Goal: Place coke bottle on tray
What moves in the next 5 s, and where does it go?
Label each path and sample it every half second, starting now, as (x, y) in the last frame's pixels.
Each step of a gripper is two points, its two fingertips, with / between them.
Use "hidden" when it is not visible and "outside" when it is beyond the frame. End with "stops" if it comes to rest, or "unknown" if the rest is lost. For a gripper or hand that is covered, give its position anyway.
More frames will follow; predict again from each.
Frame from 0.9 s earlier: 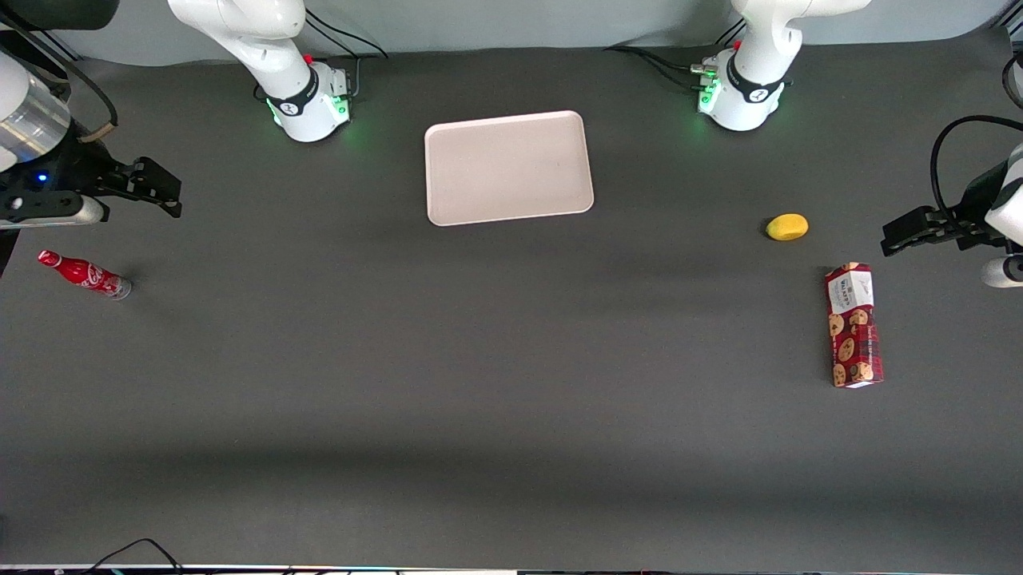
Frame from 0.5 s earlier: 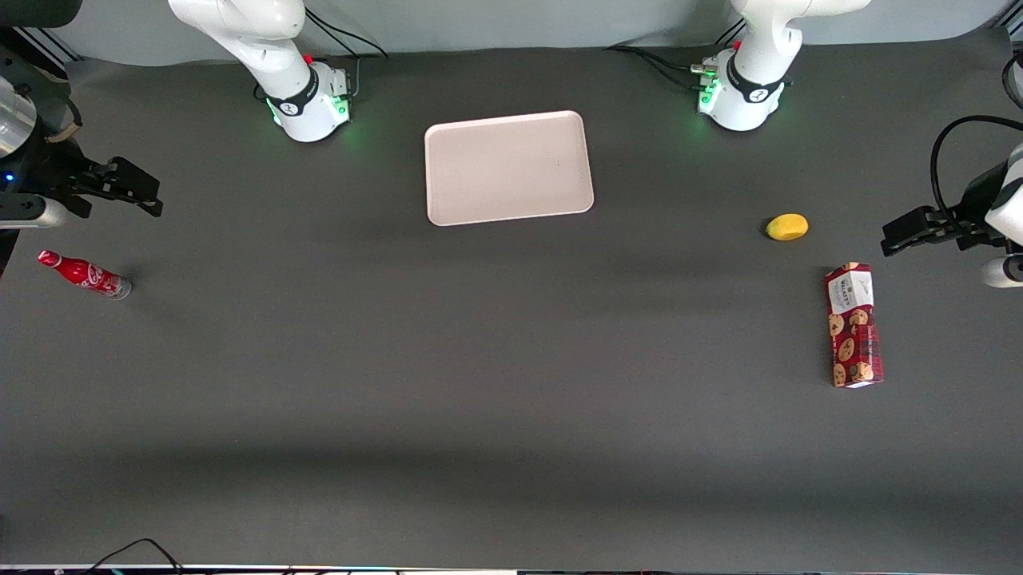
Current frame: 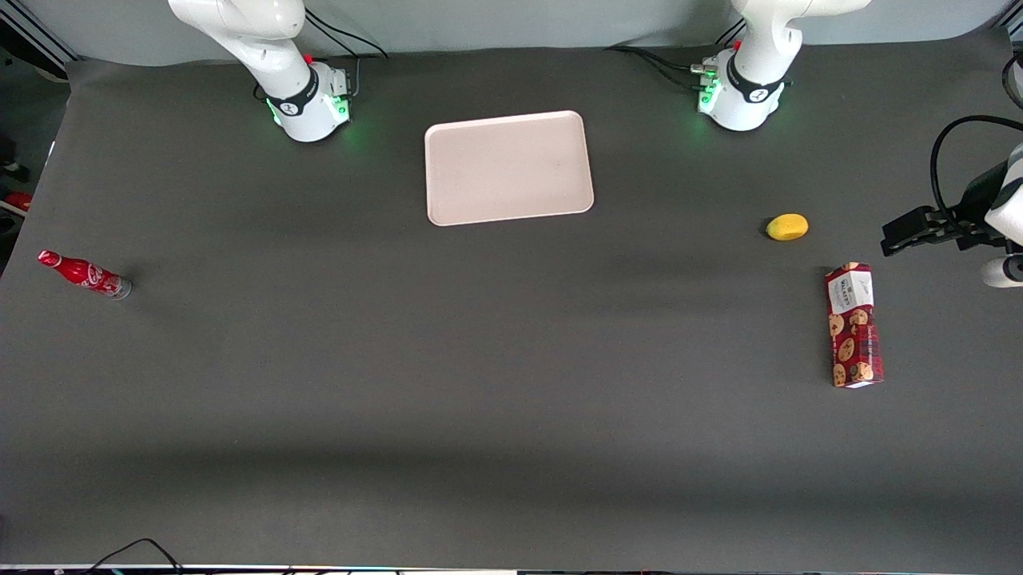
red coke bottle: (88, 276) (88, 276) (88, 276) (88, 276) (88, 276) (88, 276) (88, 276) (88, 276) (88, 276) (89, 277) (68, 262)
gripper: outside/(23, 178) outside/(2, 216) (11, 272)/(61, 249) (23, 273)/(64, 254) (42, 271)/(61, 262) (52, 266)/(52, 266) (40, 269)/(61, 258) (24, 272)/(69, 247) (38, 268)/(64, 253) (47, 266)/(61, 258) (18, 254)/(34, 245)

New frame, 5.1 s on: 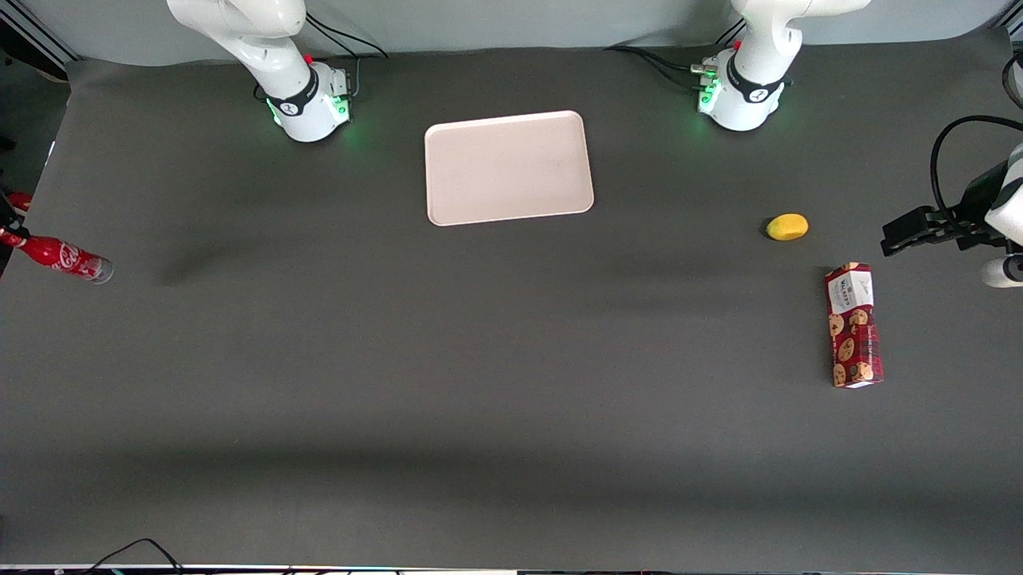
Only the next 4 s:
red coke bottle: (62, 257) (99, 161) (301, 139) (430, 144) (460, 155) (459, 159) stops
gripper: (10, 245)/(27, 236) (41, 138)/(62, 129) (267, 102)/(287, 98) (435, 124)/(452, 125) (446, 145)/(460, 147) (438, 140)/(472, 146) (388, 99)/(444, 108) (194, 133)/(260, 134) (73, 167)/(137, 168)

